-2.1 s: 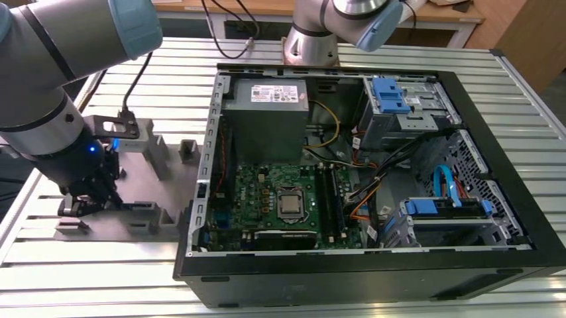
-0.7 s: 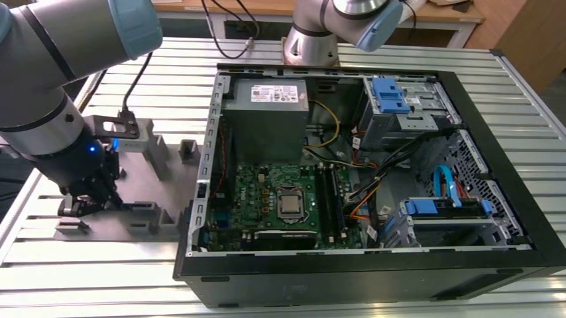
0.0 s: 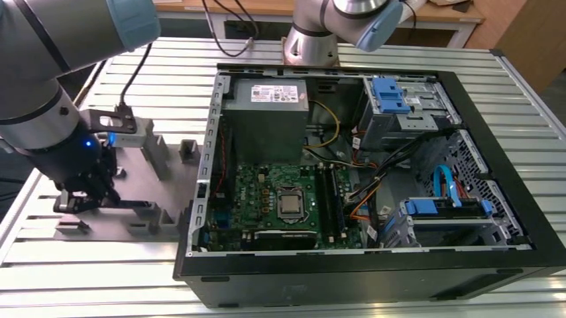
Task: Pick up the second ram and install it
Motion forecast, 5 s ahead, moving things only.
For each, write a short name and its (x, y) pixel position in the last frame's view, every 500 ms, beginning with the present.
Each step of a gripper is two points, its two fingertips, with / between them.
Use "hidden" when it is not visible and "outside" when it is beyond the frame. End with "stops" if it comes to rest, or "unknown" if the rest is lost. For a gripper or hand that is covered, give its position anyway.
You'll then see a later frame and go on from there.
RAM stick: (108, 204) (105, 201) (101, 198) (99, 194) (96, 191) (93, 188) (90, 184) (87, 181) (84, 178) (81, 174) (78, 170)
gripper: (112, 203)/(112, 203) (109, 199)/(109, 199) (106, 195)/(106, 196) (103, 192)/(103, 193) (100, 189)/(100, 189) (97, 185)/(97, 185) (94, 182)/(94, 182) (92, 178)/(91, 178) (88, 175)/(88, 175) (85, 171)/(85, 171) (82, 167)/(82, 167)

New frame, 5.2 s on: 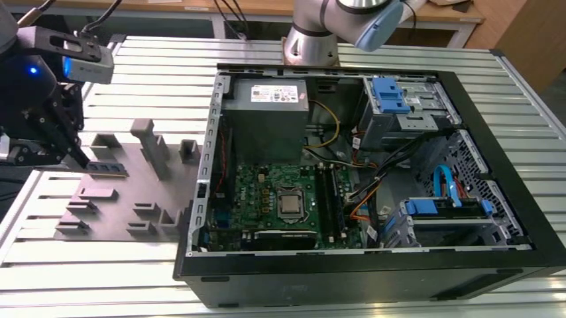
RAM stick: (76, 169) (73, 165) (70, 161) (66, 156) (63, 153) (59, 149) (55, 145) (52, 142) (48, 138) (44, 133) (42, 130)
gripper: (81, 165)/(81, 166) (77, 161)/(77, 161) (73, 156)/(73, 157) (70, 153)/(70, 153) (67, 149)/(67, 149) (64, 145)/(64, 146) (61, 142)/(61, 142) (58, 138)/(58, 138) (54, 133)/(54, 133) (49, 127)/(49, 128) (49, 126)/(49, 126)

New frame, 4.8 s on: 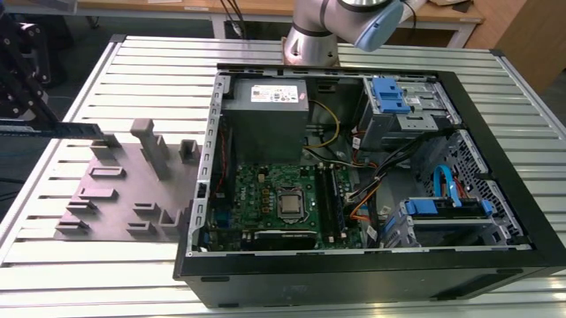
RAM stick: (42, 130) (43, 129) (49, 129) (59, 130) (76, 130) (94, 130) (108, 130) (123, 131) (139, 131) (149, 131) (155, 131)
gripper: (49, 126)/(49, 126) (49, 126)/(49, 126) (50, 126)/(50, 126) (66, 127)/(66, 127) (86, 127)/(86, 127) (104, 127)/(104, 128) (118, 128)/(118, 128) (131, 128)/(131, 128) (145, 128)/(145, 128) (157, 128)/(157, 128) (166, 128)/(166, 128)

